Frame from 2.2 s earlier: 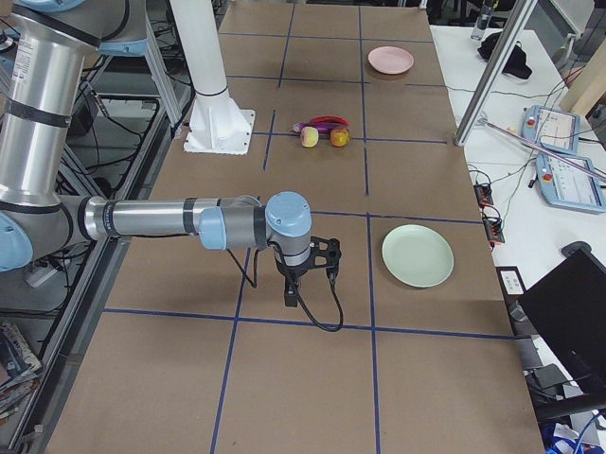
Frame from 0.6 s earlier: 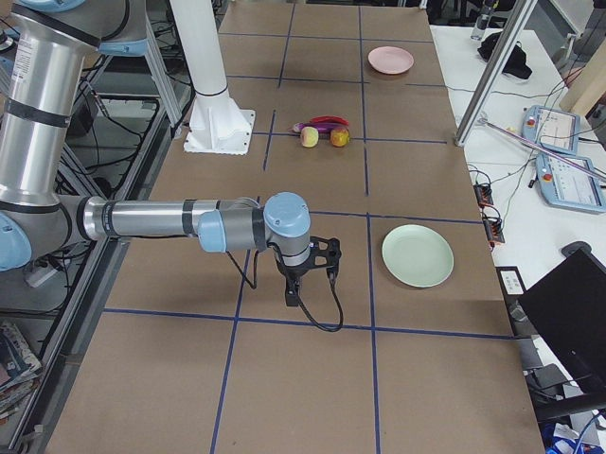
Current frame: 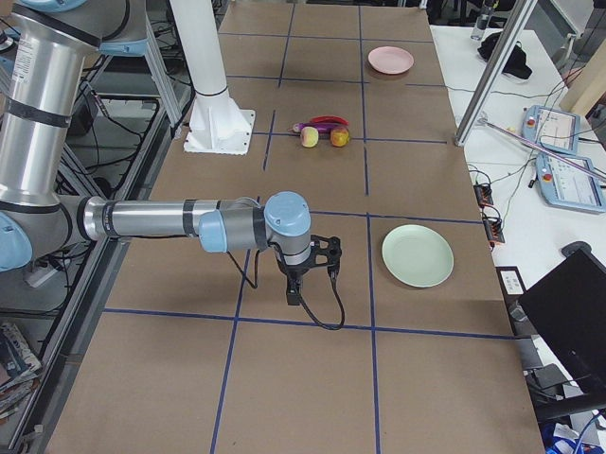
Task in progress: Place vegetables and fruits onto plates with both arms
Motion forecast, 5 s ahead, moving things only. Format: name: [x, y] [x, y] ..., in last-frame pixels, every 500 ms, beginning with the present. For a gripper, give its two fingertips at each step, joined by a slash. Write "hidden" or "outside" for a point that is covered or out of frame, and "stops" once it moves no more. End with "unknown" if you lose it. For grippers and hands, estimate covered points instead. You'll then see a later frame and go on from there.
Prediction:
red-yellow pomegranate: [339, 136] hidden hidden hidden [339, 136] [339, 136] [339, 136] [341, 138] [346, 143] [352, 148] [364, 160]
robot's left gripper: outside outside outside outside outside outside outside outside outside outside [342, 5]/[338, 9]
robot's right gripper: [300, 267]/[297, 299] [314, 247]/[316, 277] [335, 209]/[340, 235] [353, 164]/[356, 187] [350, 137]/[348, 156] [348, 123]/[342, 140] [348, 121]/[341, 136] [342, 126]/[335, 140] [341, 130]/[334, 144] [342, 134]/[337, 145] [361, 155]/[358, 168]

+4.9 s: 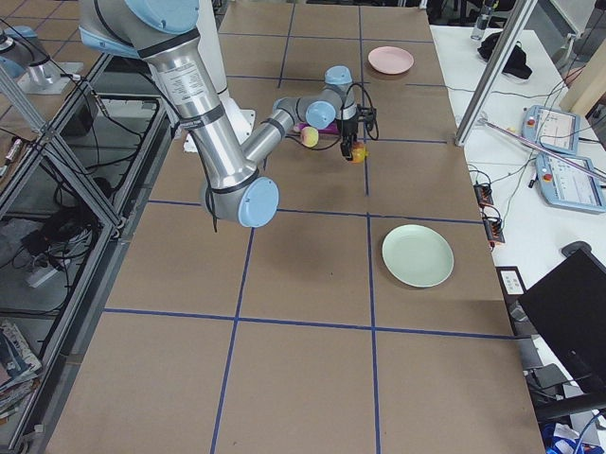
red-yellow pomegranate: [356, 152] [392, 190] [411, 219] [418, 242] [411, 256] [399, 260] [396, 252] stops
purple eggplant: [320, 129] [320, 129] [320, 129] [320, 129] [320, 129] [320, 129] [323, 125] [349, 99] [374, 73] [399, 48] [399, 52]
robot's left gripper: outside/[338, 5] [345, 26]/[342, 30] [339, 67]/[336, 74] [324, 101]/[320, 111] [325, 117]/[322, 128] [324, 123]/[321, 133] [323, 128]/[322, 133] [350, 103]/[350, 107] [385, 61]/[386, 66] [400, 47]/[401, 51] [402, 43]/[403, 54]
robot's right gripper: [355, 148]/[351, 161] [388, 183]/[388, 196] [415, 228]/[417, 242] [417, 245]/[419, 260] [415, 237]/[418, 255] [414, 224]/[418, 244] [411, 208]/[415, 228] [391, 174]/[390, 196] [359, 141]/[353, 162] [340, 132]/[334, 152] [328, 127]/[320, 145]

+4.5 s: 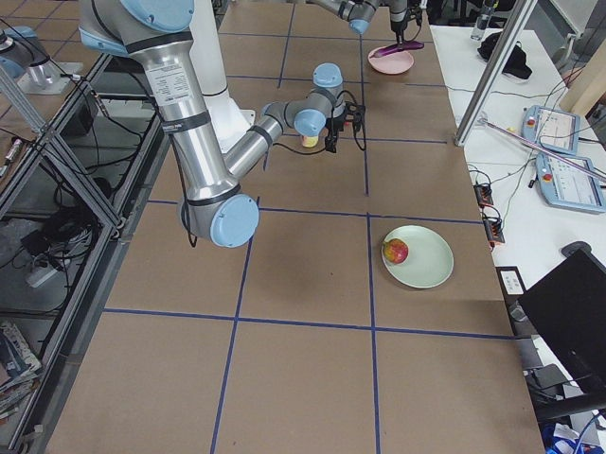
yellow-pink peach: [310, 136] [310, 136] [310, 136] [310, 136] [310, 136] [310, 136] [314, 133] [357, 156] [402, 194] [427, 232] [426, 243]
robot's left gripper: [400, 47]/[400, 51] [402, 44]/[403, 53] [403, 40]/[405, 52] [402, 41]/[405, 52] [402, 41]/[404, 52] [402, 41]/[404, 52] [395, 47]/[399, 56] [375, 70]/[381, 77] [355, 88]/[361, 95] [341, 102]/[347, 111] [330, 110]/[335, 121]
robot's right gripper: [341, 132]/[334, 152] [329, 128]/[321, 146] [323, 126]/[314, 142] [321, 126]/[312, 142] [315, 125]/[310, 141] [315, 128]/[312, 143] [318, 128]/[315, 140] [359, 138]/[356, 150] [415, 192]/[412, 205] [435, 231]/[434, 244] [434, 235]/[433, 248]

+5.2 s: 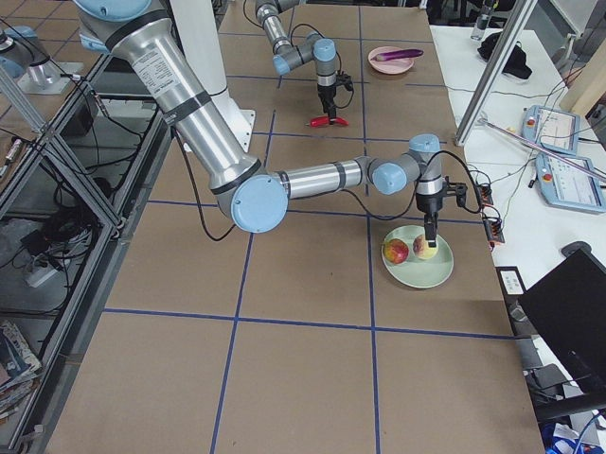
red chili pepper: [328, 121] [328, 122] [347, 102] [369, 79] [391, 56] [396, 55] [396, 60] stops
robot's left gripper: [326, 113]/[331, 124] [324, 119]/[327, 125] [344, 99]/[345, 101] [376, 61]/[376, 64] [393, 49]/[393, 51] [400, 50]/[400, 53] [396, 46]/[397, 57] [385, 32]/[385, 42] [373, 5]/[369, 12] outside outside
robot's right gripper: [434, 231]/[432, 247] [435, 223]/[433, 240] [435, 205]/[434, 224] [415, 183]/[414, 205] [398, 174]/[396, 198] [396, 172]/[393, 196] [394, 174]/[391, 197] [382, 193]/[380, 218] [365, 235]/[365, 265] [346, 264]/[346, 297] [337, 274]/[337, 308]

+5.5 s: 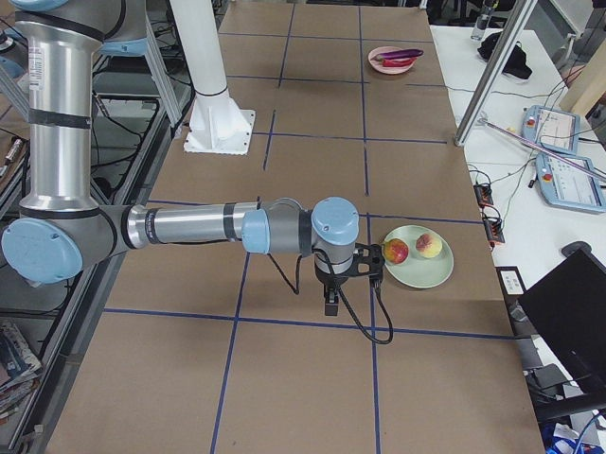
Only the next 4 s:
robot's right gripper: [332, 275]/[331, 309] [321, 273]/[320, 306] [316, 270]/[315, 302] [316, 267]/[316, 299] [315, 266]/[316, 298] [317, 262]/[320, 294] [319, 260]/[323, 292] stops

